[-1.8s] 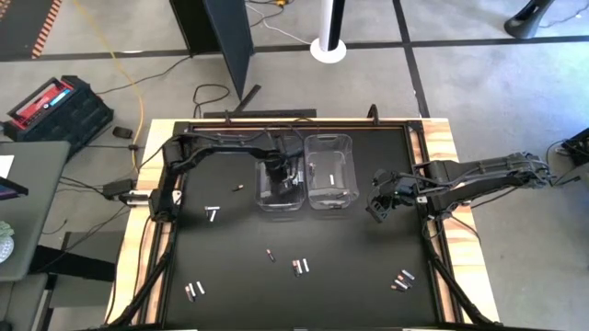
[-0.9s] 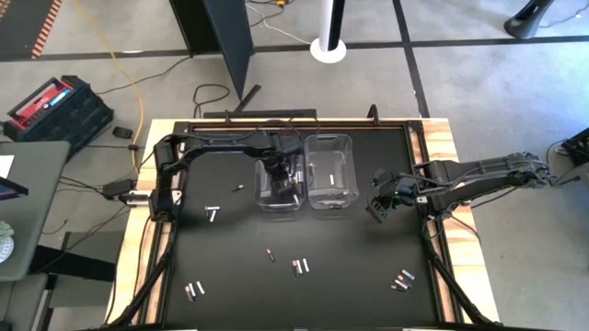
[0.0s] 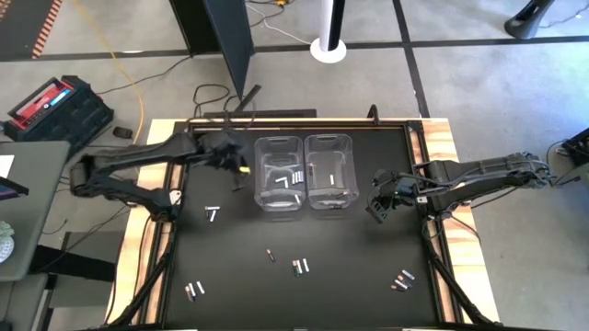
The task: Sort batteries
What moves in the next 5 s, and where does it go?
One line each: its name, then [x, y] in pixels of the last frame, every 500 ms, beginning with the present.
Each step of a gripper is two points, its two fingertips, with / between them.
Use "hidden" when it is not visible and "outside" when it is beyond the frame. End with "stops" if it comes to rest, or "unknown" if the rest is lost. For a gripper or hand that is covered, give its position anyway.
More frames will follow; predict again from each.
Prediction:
left gripper: [239, 173]/[237, 165] [233, 190]/[231, 182] [238, 192]/[236, 184] [236, 191]/[233, 184] [233, 190]/[231, 184] [230, 189]/[228, 184] [268, 177]/[267, 172] [307, 165]/[305, 159] [323, 166]/[321, 160] [324, 176]/[322, 170] [324, 177]/[322, 172]

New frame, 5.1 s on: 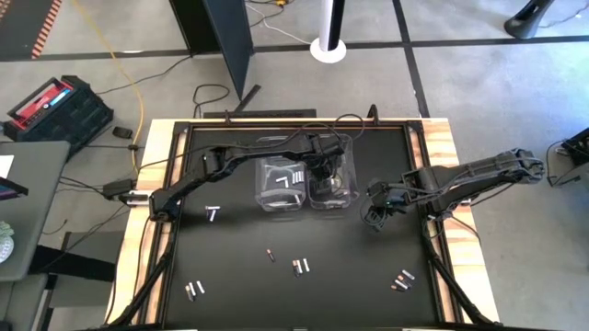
left gripper: [324, 177]/[322, 172] [324, 179]/[322, 170] [315, 181]/[314, 172] [306, 183]/[305, 174] [285, 187]/[285, 178] [228, 199]/[228, 190] [211, 202]/[211, 194] stops
right gripper: [379, 211]/[375, 218] [379, 211]/[375, 218] [382, 217]/[378, 223] [385, 222]/[380, 228] [390, 229]/[385, 235] [398, 242]/[393, 248] [396, 251]/[391, 257] [395, 261]/[390, 267] [400, 265]/[396, 271] [405, 268]/[401, 275] [408, 270]/[404, 277]

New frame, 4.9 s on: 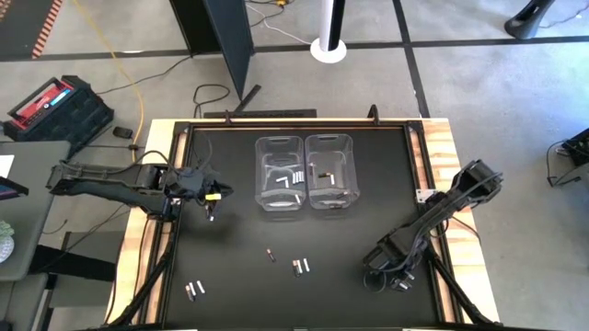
white battery: [408, 275] [404, 269] [401, 264] hidden hidden hidden hidden hidden hidden hidden hidden
right gripper: [409, 271]/[405, 278] [405, 266]/[402, 272] [402, 261]/[398, 266] [390, 249]/[386, 253] [375, 235]/[371, 239] [350, 219]/[346, 224] [318, 203]/[314, 208] [285, 188]/[282, 192] [284, 186]/[281, 191] stops

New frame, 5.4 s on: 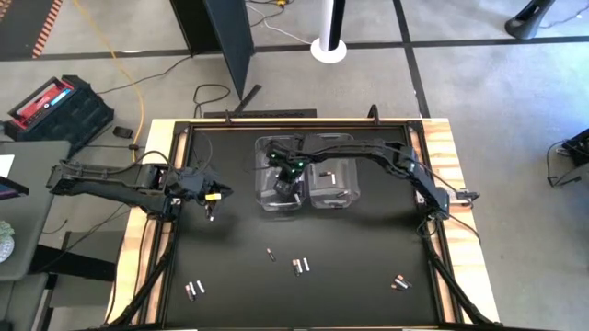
white battery: hidden [278, 191] [276, 195] [274, 199] [272, 202] stops
white battery: hidden [280, 171] [279, 166] [278, 161] [278, 156] stops
right gripper: [285, 180]/[280, 188] [305, 164]/[300, 171] [357, 197]/[352, 205] [383, 237]/[379, 244] [399, 271]/[395, 277] [399, 277]/[395, 283] [404, 278]/[399, 284] [406, 277]/[402, 283] stops

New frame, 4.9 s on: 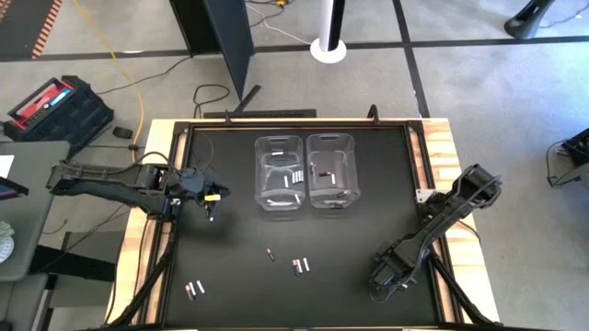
black and copper battery: [409, 279] hidden hidden hidden hidden hidden hidden hidden hidden hidden [331, 180]
right gripper: [410, 276]/[406, 280] [393, 262]/[389, 267] [377, 240]/[374, 245] [350, 183]/[346, 187] [335, 159]/[331, 163] [331, 165]/[328, 169] [331, 172]/[328, 177] [332, 176]/[328, 182] [333, 176]/[328, 183] [334, 170]/[328, 177] [341, 174]/[336, 181]

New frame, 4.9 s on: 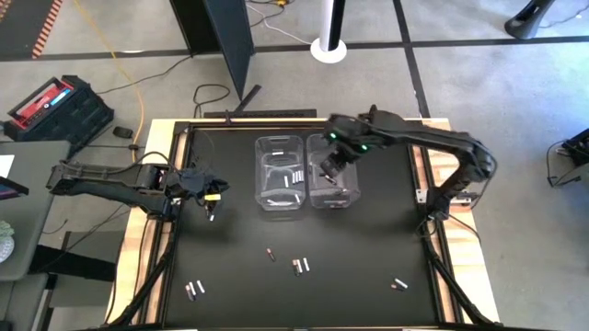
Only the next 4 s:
right gripper: [334, 163]/[329, 170] [360, 205]/[355, 212] [381, 248]/[377, 256] [394, 274]/[389, 281] [397, 281]/[393, 288] stops

